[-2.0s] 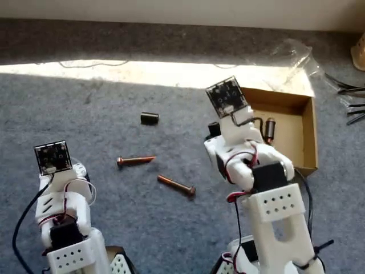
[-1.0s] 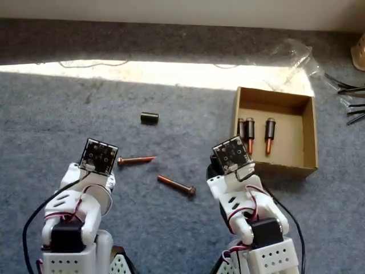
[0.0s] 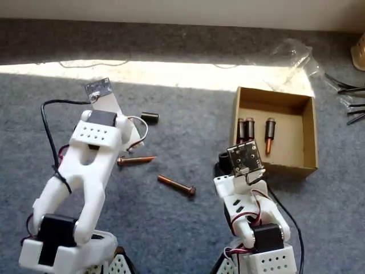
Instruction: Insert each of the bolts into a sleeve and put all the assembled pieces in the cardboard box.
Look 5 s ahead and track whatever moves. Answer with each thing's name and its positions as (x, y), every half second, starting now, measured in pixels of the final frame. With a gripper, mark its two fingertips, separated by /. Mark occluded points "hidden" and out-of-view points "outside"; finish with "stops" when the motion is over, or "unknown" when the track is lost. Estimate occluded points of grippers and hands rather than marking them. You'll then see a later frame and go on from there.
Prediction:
left gripper: (115, 154)/(123, 151) (121, 163)/(134, 154) (127, 164)/(137, 152) (129, 174)/(156, 141) (120, 173)/(140, 143) (121, 166)/(135, 148) (118, 160)/(131, 151) (115, 154)/(131, 152) (116, 157)/(131, 151) (118, 160)/(132, 150) (122, 159)/(135, 151)

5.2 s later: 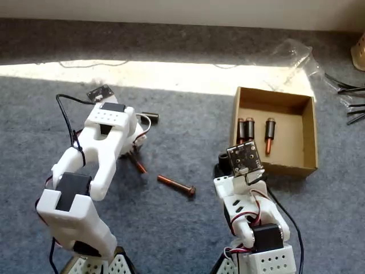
copper bolt: (133, 159) (133, 158) (133, 158) (134, 156) (133, 153) (132, 150) (132, 145) (118, 143) (102, 144) (103, 126) (107, 109)
black sleeve: (225, 163) (225, 163) (225, 163) (225, 163) (225, 163) (224, 164) (215, 166) (192, 163) (173, 159) (172, 155) (172, 150)
left gripper: (123, 158)/(136, 150) (124, 155)/(135, 150) (124, 155)/(135, 150) (126, 150)/(137, 147) (126, 145)/(137, 143) (128, 140)/(139, 141) (129, 133)/(140, 136) (116, 130)/(126, 133) (99, 130)/(109, 133) (99, 117)/(109, 119) (102, 103)/(113, 104)
right gripper: (218, 166)/(231, 163) (218, 166)/(231, 163) (218, 166)/(231, 163) (218, 166)/(231, 163) (218, 166)/(231, 163) (217, 167)/(231, 164) (208, 169)/(221, 164) (186, 165)/(198, 159) (166, 161)/(179, 153) (164, 157)/(178, 150) (164, 152)/(179, 146)

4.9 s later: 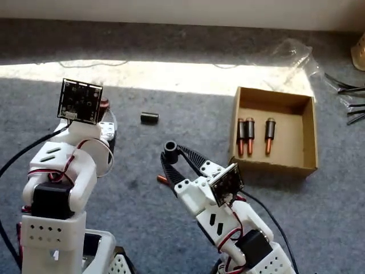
copper bolt: (103, 112) (123, 94) (134, 81) (154, 92) (158, 100) (160, 107) (164, 112) (164, 114) (166, 118) (168, 126) (170, 134)
black sleeve: (171, 152) (177, 145) (179, 141) (177, 140) (171, 146) (171, 149) (171, 150) (171, 150) (171, 150) hidden hidden
left gripper: (99, 106)/(109, 107) (118, 91)/(129, 93) (128, 80)/(142, 82) (147, 91)/(161, 93) (150, 99)/(167, 102) (153, 106)/(168, 108) (157, 112)/(172, 114) (157, 114)/(172, 116) (160, 117)/(175, 119) (163, 126)/(177, 129) (164, 131)/(184, 137)
right gripper: (163, 154)/(178, 147) (169, 146)/(184, 141) (171, 143)/(187, 137) (169, 142)/(185, 136) (163, 149)/(178, 142) (163, 151)/(178, 145) stops

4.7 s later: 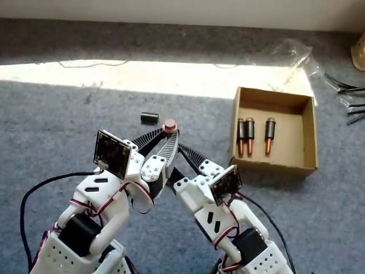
copper bolt: (169, 130) (170, 137) (170, 145) (182, 145) (197, 143) (219, 139) (258, 129) (267, 120) hidden hidden (281, 139)
black sleeve: hidden hidden (171, 151) (182, 148) (197, 145) (219, 141) (258, 129) (267, 115) hidden hidden hidden
left gripper: (164, 130)/(177, 132) (164, 131)/(188, 140) (164, 133)/(198, 148) (142, 129)/(168, 141) (113, 124)/(128, 129) (88, 123)/(93, 123) (76, 132)/(80, 132) (71, 128)/(75, 129) stops
right gripper: (163, 152)/(178, 145) (163, 152)/(178, 145) (163, 152)/(178, 145) (175, 149)/(190, 143) (190, 144)/(205, 140) (211, 139)/(226, 137) (250, 127)/(266, 128) (263, 120)/(276, 122) (271, 134)/(285, 136) (267, 131)/(289, 135) (252, 112)/(271, 111)

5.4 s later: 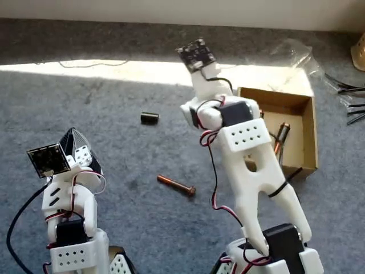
left gripper: (71, 128)/(75, 129) (61, 131)/(65, 131) (49, 134)/(53, 134) (47, 135)/(51, 135) stops
right gripper: (203, 115)/(218, 108) (157, 117)/(168, 105) (150, 123)/(157, 107) (149, 125)/(156, 106) (149, 129)/(157, 109) (149, 134)/(161, 114) (150, 139)/(164, 120) (151, 145)/(166, 125) (151, 149)/(166, 129) (145, 146)/(160, 126) (142, 145)/(157, 125)

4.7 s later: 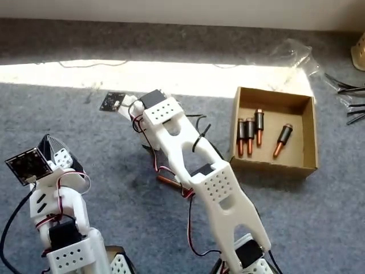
black sleeve: hidden hidden hidden hidden hidden hidden hidden hidden hidden (170, 93) (211, 124)
left gripper: (46, 135)/(50, 135) (46, 135)/(50, 135) (46, 135)/(50, 135) (46, 135)/(50, 135) (46, 135)/(50, 135) (46, 135)/(50, 135) (46, 135)/(50, 135) (47, 135)/(51, 135) (48, 134)/(52, 134) (63, 135)/(67, 136) (96, 137)/(100, 139)
right gripper: (143, 146)/(157, 125) (142, 144)/(157, 124) (140, 143)/(154, 124) (137, 143)/(151, 124) (136, 142)/(149, 126) (136, 143)/(147, 129) (140, 137)/(149, 125) (143, 119)/(154, 107) (147, 101)/(159, 89) (165, 102)/(179, 90) (202, 129)/(219, 120)

